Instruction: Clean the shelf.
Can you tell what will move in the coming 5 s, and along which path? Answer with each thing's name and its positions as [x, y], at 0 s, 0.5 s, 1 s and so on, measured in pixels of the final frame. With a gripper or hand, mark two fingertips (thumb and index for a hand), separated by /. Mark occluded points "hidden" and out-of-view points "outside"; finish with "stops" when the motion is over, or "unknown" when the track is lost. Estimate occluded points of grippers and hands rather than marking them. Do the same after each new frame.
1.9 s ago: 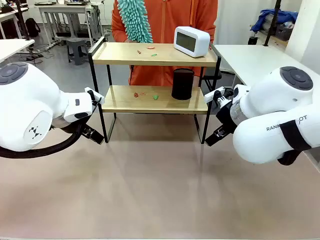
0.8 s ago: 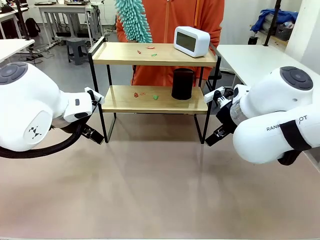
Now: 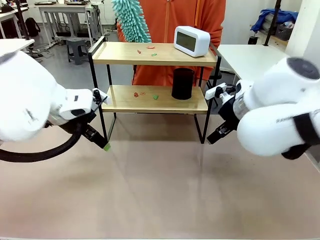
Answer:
turquoise microfiber duster: [127, 9] [126, 9] [103, 19] [79, 29] [72, 55] [71, 61] [70, 61] [71, 61] [71, 61] [70, 59] [69, 57]
hand on the left: [136, 45]/[139, 50] [135, 45]/[139, 50] [124, 43]/[124, 49] [112, 42]/[109, 48] [102, 47]/[98, 56] [99, 49]/[96, 58] [98, 49]/[96, 58] [99, 49]/[97, 58] [99, 49]/[97, 58] [102, 66]/[99, 75] [104, 83]/[101, 91]
hand on the right: [198, 95]/[201, 102] [199, 95]/[202, 102] [196, 95]/[198, 102] [193, 94]/[195, 102] [191, 93]/[193, 101] [190, 93]/[192, 101] [190, 93]/[193, 101] [191, 93]/[193, 101] [191, 93]/[193, 101] outside outside
robot's left gripper: [108, 150]/[94, 138] [33, 105]/[33, 107] [2, 87]/[15, 103] outside/[9, 101] outside/[8, 101] outside/[8, 75] [48, 59]/[52, 82] [55, 56]/[60, 81] [62, 63]/[64, 71] [66, 65]/[66, 66] [67, 65]/[68, 68]
robot's right gripper: [224, 129]/[207, 141] [257, 105]/[251, 97] outside [316, 117]/outside outside stops

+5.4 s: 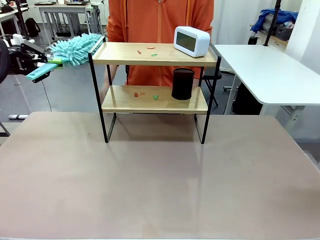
turquoise microfiber duster: [69, 55] [46, 75] [23, 94] [10, 106] [9, 105] [9, 105] [9, 105] [19, 76] [32, 40] [39, 11] [49, 13]
white digital clock: [191, 41] [191, 41] [191, 41] [191, 41] [190, 39] [182, 15] [175, 1] hidden hidden hidden hidden
hand on the left: [106, 97]/[102, 104] [109, 97]/[106, 104] [112, 97]/[109, 104] [115, 97]/[112, 104] [119, 97]/[116, 104] [120, 97]/[117, 104] [117, 98]/[115, 105] [120, 98]/[117, 105] [124, 98]/[121, 105] [130, 97]/[127, 104] [140, 94]/[138, 102]
hand on the right: outside outside outside outside [188, 24]/[176, 22] [187, 7]/[176, 10] [184, 3]/[175, 1] [189, 2]/[179, 0] [194, 2]/[185, 0] [203, 1]/[193, 0] [218, 0]/[208, 0]
robot's left gripper: [63, 62]/[63, 65] outside outside outside outside outside outside outside outside [4, 23]/[4, 27] [13, 23]/[13, 26]

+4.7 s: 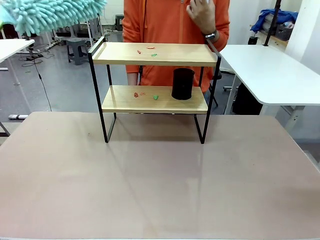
turquoise microfiber duster: [33, 13] [60, 13] [90, 28] [102, 36] [109, 44] [102, 61] [87, 50] [42, 7] [36, 29] [29, 50] [26, 59]
black cylindrical pen holder: [182, 84] [182, 84] [182, 84] [182, 84] [182, 84] [182, 84] [182, 84] [182, 84] [182, 84] [182, 84] [184, 70]
thin red paper scrap: [139, 52] [139, 52] [139, 52] [139, 52] [144, 55] [174, 166] [177, 167] stops
long orange paper scrap: [150, 48] [150, 48] [150, 48] [150, 48] [157, 50] [176, 162] [182, 162] stops
thin green paper scrap: [154, 55] [154, 55] [154, 55] [154, 55] [154, 55] [158, 135] [154, 179] stops
hand on the left: [136, 95]/[133, 103] [143, 94]/[141, 101] [145, 92]/[142, 100] [145, 92]/[142, 100] [145, 92]/[142, 100] outside [144, 92]/[141, 100] [144, 92]/[141, 100] [144, 92]/[141, 100] [144, 92]/[141, 100] [147, 92]/[144, 100]
hand on the right: [211, 0]/[202, 0] [222, 0]/[213, 0] [222, 0]/[213, 0] [223, 0]/[214, 0] [223, 0]/[214, 0] [222, 0]/[213, 0] [223, 0]/[214, 0] [222, 0]/[212, 0] [206, 6]/[202, 1] [190, 11]/[192, 2] [188, 19]/[189, 12]
robot's left gripper: outside [41, 25]/[39, 28] [79, 40]/[77, 42] [94, 47]/[91, 49] [99, 57]/[97, 58] [78, 67]/[78, 69] [45, 57]/[47, 59] outside outside [32, 68]/[31, 71] [24, 66]/[24, 69]

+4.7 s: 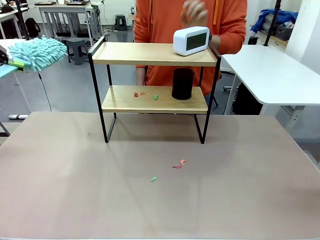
turquoise microfiber duster: [26, 59] [26, 59] [25, 59] [15, 59] [2, 59] [0, 90] [36, 101] [78, 102] [73, 107] [84, 104] [96, 99]
black cylindrical pen holder: [182, 84] [184, 61] [186, 39] [185, 23] [184, 9] [183, 7] [184, 6] [185, 5] [181, 4] [182, 4] [185, 3]
hand on the left: [144, 92]/[141, 100] [149, 92]/[146, 99] [154, 91]/[151, 99] [147, 93]/[144, 100] [136, 96]/[133, 103] [133, 97]/[130, 104] outside outside outside outside outside
hand on the right: [184, 14]/[187, 2] [190, 23]/[189, 19] [197, 32]/[191, 35] [197, 20]/[190, 25] [196, 3]/[188, 9] [195, 0]/[186, 6] [196, 0]/[187, 5] [196, 0]/[187, 5] [192, 0]/[182, 3] [193, 0]/[184, 3] [196, 0]/[187, 3]
robot's left gripper: [25, 66]/[24, 70] [24, 66]/[24, 69] [24, 66]/[24, 69] [23, 71]/[23, 74] outside outside outside [51, 116]/[51, 118] [43, 122]/[43, 123] [73, 117]/[72, 119] [90, 114]/[88, 116]

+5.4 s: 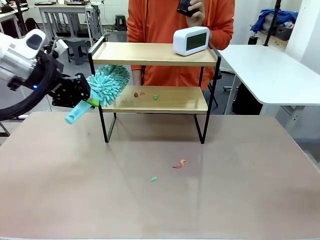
turquoise microfiber duster: [102, 91] [112, 96] [123, 100] [129, 120] [118, 133] [69, 108] [16, 71] [5, 60] [10, 71] [7, 69] [10, 61]
black cylindrical pen holder: [188, 3] [188, 3] [188, 3] [188, 2] [187, 2] [186, 2] [186, 3] [186, 4] [185, 13] [180, 33] [180, 51]
crumpled red paper scrap: [136, 94] [142, 97] [149, 99] [163, 135] [171, 158] stops
small orange paper scrap: [142, 94] [147, 95] [151, 96] [165, 131] [174, 156] stops
wide green paper scrap: [155, 97] [156, 97] [156, 97] hidden hidden hidden [177, 138] stops
hand on the right: [199, 0]/[190, 2] [199, 0]/[190, 2] [200, 0]/[191, 2] [199, 0]/[190, 2] [198, 0]/[189, 2] [197, 0]/[188, 2] [197, 0]/[188, 3] [198, 0]/[188, 5] [196, 7]/[188, 13] [192, 23]/[187, 30] [189, 39]/[188, 44]
robot's left gripper: [100, 105]/[97, 107] [112, 109]/[109, 110] [122, 117]/[120, 119] [123, 129]/[121, 130] [83, 149]/[84, 150] [31, 135]/[35, 136] outside outside [8, 81]/[8, 84] [3, 80]/[3, 84] [4, 80]/[4, 84]

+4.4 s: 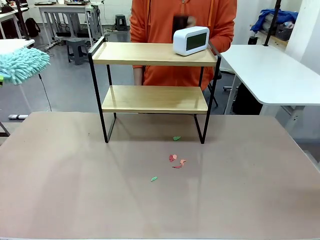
turquoise microfiber duster: [6, 71] [9, 62] [12, 54] [15, 46] [8, 56] [21, 77] [60, 118] [100, 131] [125, 114] [127, 116] [128, 118]
black cylindrical pen holder: [181, 29] [180, 47] [180, 66] [180, 85] stops
hand on the right: [193, 20]/[186, 27] [190, 36]/[187, 41] [187, 51]/[189, 55] [185, 67]/[190, 70] [205, 96]/[207, 103] [201, 94]/[203, 101] outside outside outside outside outside
robot's left gripper: [3, 80]/[2, 84] [4, 80]/[4, 84] [4, 80]/[4, 84] outside outside outside outside [32, 132]/[37, 134] [66, 118]/[70, 121] stops
robot's right gripper: outside outside outside [298, 95]/[312, 72] [242, 88]/[251, 70] [240, 81]/[249, 62] [185, 100]/[188, 83] [173, 116]/[175, 98] [180, 129]/[180, 114] [181, 134]/[181, 134] [182, 136]/[183, 135]

